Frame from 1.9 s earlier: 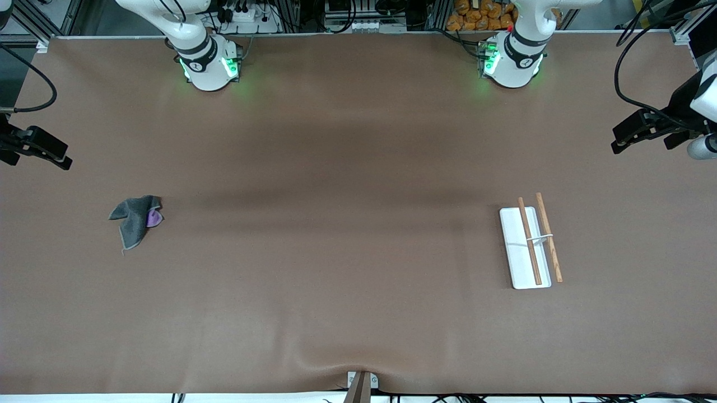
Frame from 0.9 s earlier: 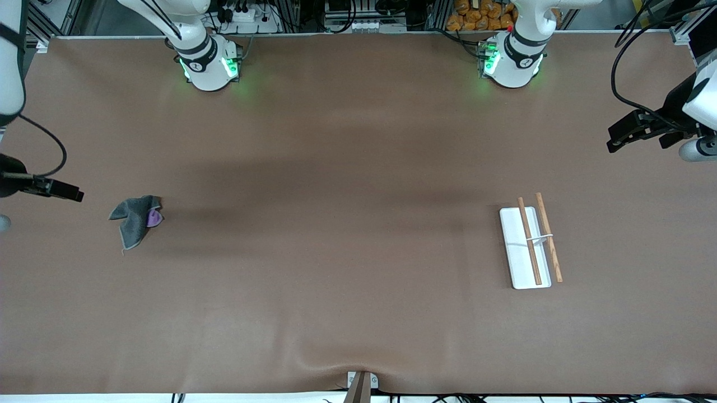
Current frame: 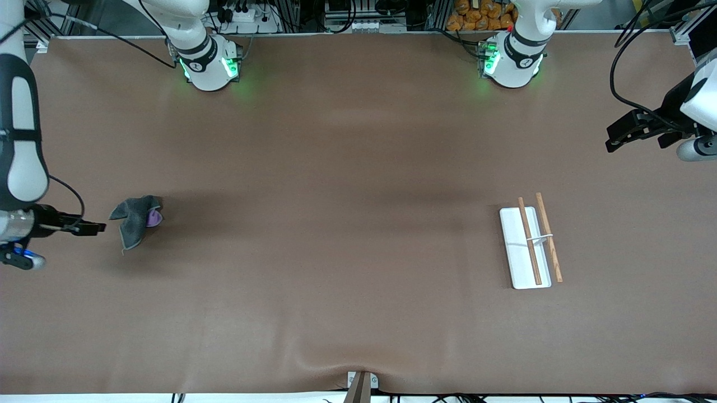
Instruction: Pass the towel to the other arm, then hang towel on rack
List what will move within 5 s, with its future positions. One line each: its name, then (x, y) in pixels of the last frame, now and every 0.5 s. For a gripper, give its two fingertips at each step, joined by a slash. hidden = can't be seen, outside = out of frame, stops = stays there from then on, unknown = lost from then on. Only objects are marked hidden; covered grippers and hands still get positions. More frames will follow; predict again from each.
grey and purple towel: (137, 219) (137, 219) (137, 219) (137, 219) (138, 219) (157, 225) (206, 226) (269, 220) (325, 213) (362, 214) (385, 213)
robot's left gripper: (609, 149)/(657, 144) (608, 150)/(656, 146) (609, 150)/(656, 146) (608, 151)/(656, 147) (610, 151)/(657, 147) (610, 151)/(657, 147) (609, 152)/(656, 147) (599, 152)/(641, 149) (551, 194)/(578, 181) (485, 237)/(511, 221) (438, 264)/(456, 246)
robot's right gripper: (81, 219)/(104, 227) (111, 229)/(130, 236) (119, 232)/(135, 239) (129, 229)/(140, 233) (135, 233)/(136, 233) (133, 226)/(134, 227) (191, 217)/(192, 217) (263, 211)/(263, 211) (310, 206)/(310, 207) (352, 205)/(352, 206) (379, 203)/(379, 204)

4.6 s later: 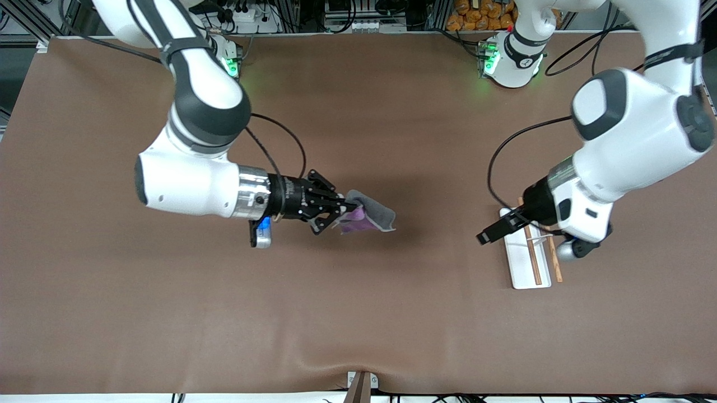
grey and purple towel: (366, 214) (388, 213) (391, 212) (387, 212) (388, 213) (449, 222) (497, 227) (516, 227) (518, 234) (526, 234) (533, 235)
robot's left gripper: (479, 241)/(504, 225) (430, 264)/(449, 245) (399, 244)/(419, 225) (399, 228)/(414, 214) (407, 216)/(407, 215) (446, 218)/(447, 217) (505, 219)/(506, 219) (533, 224)/(534, 224) (538, 238)/(539, 238) (551, 240)/(552, 240) (580, 239)/(581, 238)
robot's right gripper: (356, 205)/(356, 206) (382, 203)/(382, 204) (388, 202)/(388, 203) (387, 203)/(387, 204) (385, 205)/(385, 206) (383, 205)/(383, 210) (351, 204)/(354, 239) (270, 214)/(282, 248) (171, 219)/(196, 242) (61, 215)/(100, 224) (26, 193)/(68, 200)

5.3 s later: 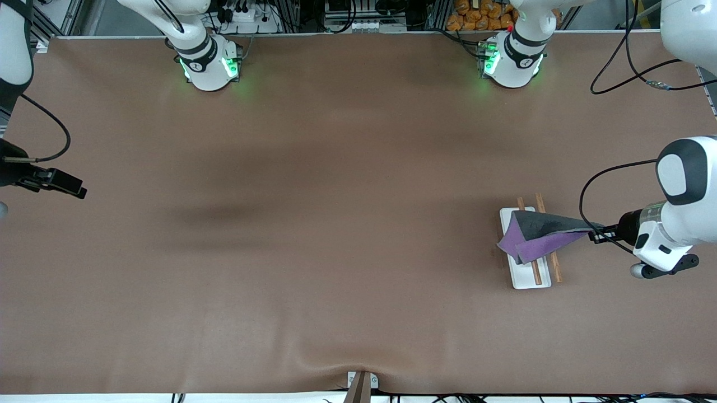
robot's left gripper: (592, 237)/(592, 237) (591, 238)/(592, 238) (597, 239)/(597, 239) (594, 241)/(599, 239) (592, 242)/(619, 235) (601, 239)/(632, 232) (610, 215)/(649, 213) (617, 187)/(661, 186) (622, 157)/(670, 157) stops
robot's right gripper: (40, 188)/(82, 194) (32, 172)/(81, 176) (46, 170)/(91, 174) (38, 169)/(84, 173) (22, 163)/(70, 167) (11, 161)/(55, 167) (15, 162)/(61, 167) stops

